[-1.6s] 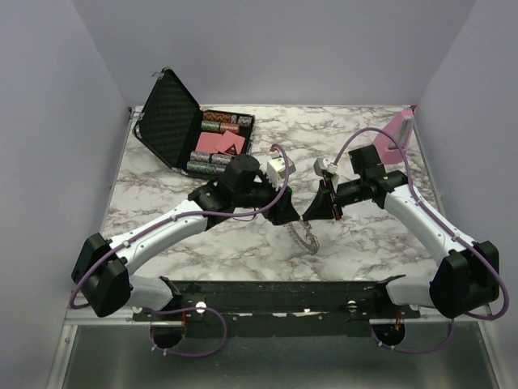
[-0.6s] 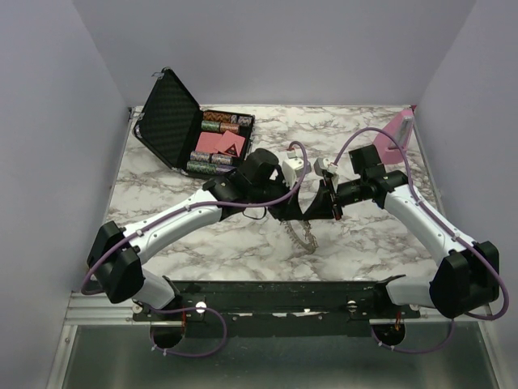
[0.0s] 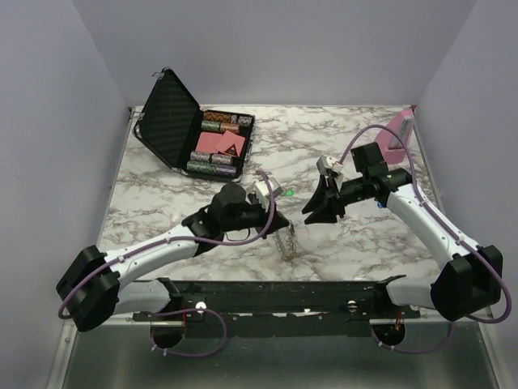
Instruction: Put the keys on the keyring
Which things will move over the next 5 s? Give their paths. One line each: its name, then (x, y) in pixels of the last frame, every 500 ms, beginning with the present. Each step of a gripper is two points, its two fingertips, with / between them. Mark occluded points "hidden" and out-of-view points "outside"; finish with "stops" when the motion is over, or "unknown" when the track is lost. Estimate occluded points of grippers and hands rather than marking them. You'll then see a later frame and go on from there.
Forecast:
large metal keyring disc: (285, 241) (287, 232) (289, 227) (293, 228) (297, 228) (297, 229) (295, 230) (296, 230) (297, 229) (295, 229) (292, 230)
robot's left gripper: (290, 222)/(290, 222) (293, 210)/(293, 210) stops

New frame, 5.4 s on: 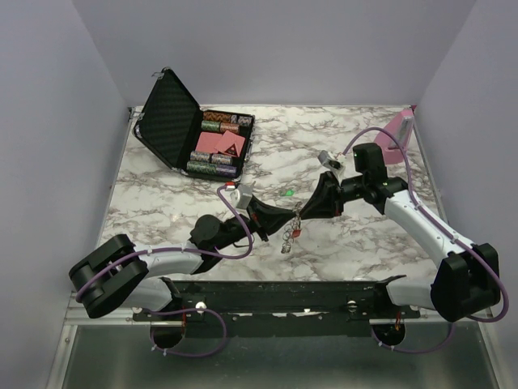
large metal keyring disc: (291, 229) (291, 233) (289, 233) (286, 229) (294, 232) (286, 234) (286, 233) (280, 237) (286, 247) (296, 254) (296, 252)
red-tagged key: (296, 232) (298, 231) (296, 232) (294, 233) (300, 233) hidden hidden (285, 246) (293, 248) hidden hidden
robot's left gripper: (295, 211)/(295, 211) (295, 211)/(295, 211) (296, 212)/(296, 212) (297, 211)/(297, 211) (292, 213)/(292, 213) (287, 217)/(287, 217) (291, 204)/(291, 204) (295, 217)/(295, 217) (295, 231)/(295, 231) (298, 236)/(298, 236) (297, 242)/(297, 242)
robot's right gripper: (300, 216)/(299, 214) (299, 215)/(299, 215) (298, 216)/(298, 216) (297, 216)/(297, 216) (302, 217)/(299, 208) (308, 227)/(302, 211) (307, 225)/(302, 209) (310, 225)/(305, 206) (311, 236)/(302, 214) (306, 254)/(293, 233) (307, 256)/(296, 234)

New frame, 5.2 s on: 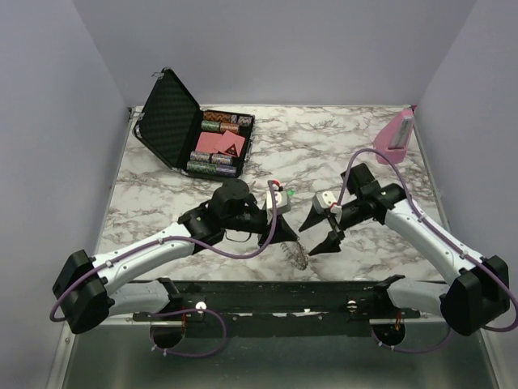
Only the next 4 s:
large metal keyring disc: (294, 250) (298, 219) (327, 159) (339, 170) (331, 182) (323, 189) stops
red-tagged key: hidden (308, 211) (329, 167) hidden (325, 197) stops
robot's left gripper: (298, 238)/(298, 238) (307, 188)/(307, 188) (332, 135)/(332, 135) (348, 145)/(348, 145) (324, 179)/(324, 179) (307, 180)/(313, 180) (243, 163)/(266, 173) (202, 179)/(228, 193) (199, 189)/(224, 203)
robot's right gripper: (309, 253)/(299, 231) (327, 203)/(334, 184) (332, 190)/(345, 174) (334, 187)/(348, 171) (334, 187)/(347, 172) (336, 188)/(350, 174) (341, 188)/(354, 174) (344, 173)/(358, 155) (345, 170)/(362, 157)

